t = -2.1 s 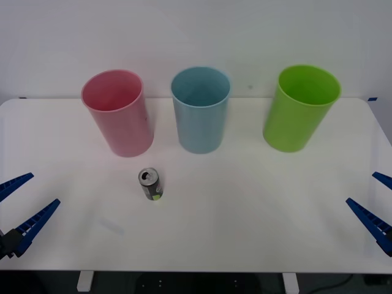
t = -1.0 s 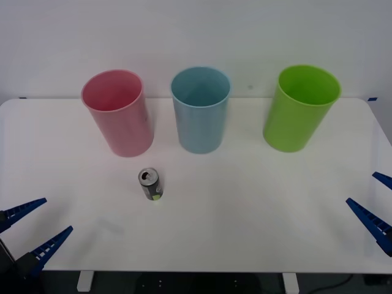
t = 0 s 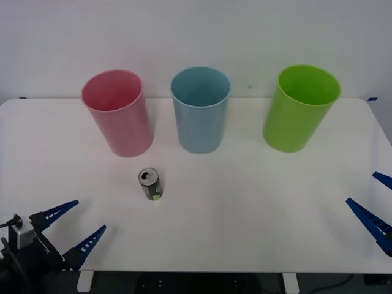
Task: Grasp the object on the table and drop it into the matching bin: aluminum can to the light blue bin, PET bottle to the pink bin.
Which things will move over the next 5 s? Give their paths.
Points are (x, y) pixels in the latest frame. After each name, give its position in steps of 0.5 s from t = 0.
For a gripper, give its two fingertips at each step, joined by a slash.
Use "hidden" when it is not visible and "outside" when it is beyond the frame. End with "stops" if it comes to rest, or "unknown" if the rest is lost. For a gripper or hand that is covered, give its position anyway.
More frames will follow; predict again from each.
black aluminum soda can: (151, 184) (151, 184) (151, 184) (151, 184) (151, 184) (151, 184) (151, 184) (150, 184) (149, 183) (145, 179) (138, 169)
robot's left gripper: (102, 224)/(76, 202) (115, 213)/(91, 193) (130, 208)/(105, 187) (143, 204)/(118, 183) (153, 197)/(128, 177) (160, 190)/(135, 171) (166, 186)/(142, 168) (167, 186)/(144, 167) (157, 178)/(152, 174) (156, 175)/(154, 174) (142, 162)/(140, 160)

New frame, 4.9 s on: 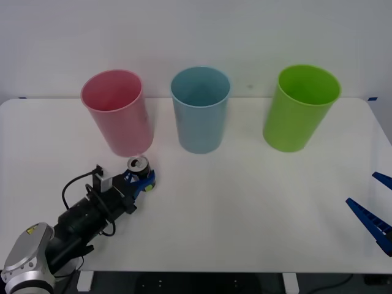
black aluminum soda can: (141, 173) (127, 158) (122, 136) (123, 106) (135, 77) (155, 55) (172, 45) (186, 42) (194, 42) (197, 46) hidden
robot's left gripper: (149, 165)/(147, 164) (134, 150)/(132, 149) (133, 128)/(131, 126) (134, 97)/(132, 95) (146, 67)/(144, 66) (167, 45)/(165, 45) (182, 37)/(180, 37) (196, 35)/(194, 34) (204, 35)/(202, 34) (208, 36)/(201, 34) (222, 40)/(190, 30)

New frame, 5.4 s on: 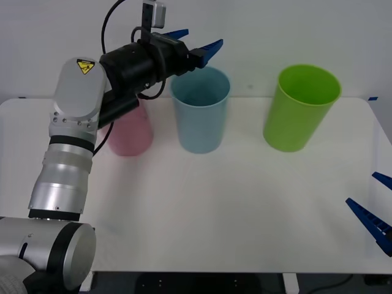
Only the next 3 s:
robot's left gripper: (220, 38)/(188, 29) (197, 39)/(170, 32) (159, 58)/(136, 49) (120, 87)/(98, 72) (87, 129)/(65, 107) (55, 165)/(32, 140) (44, 192)/(20, 168)

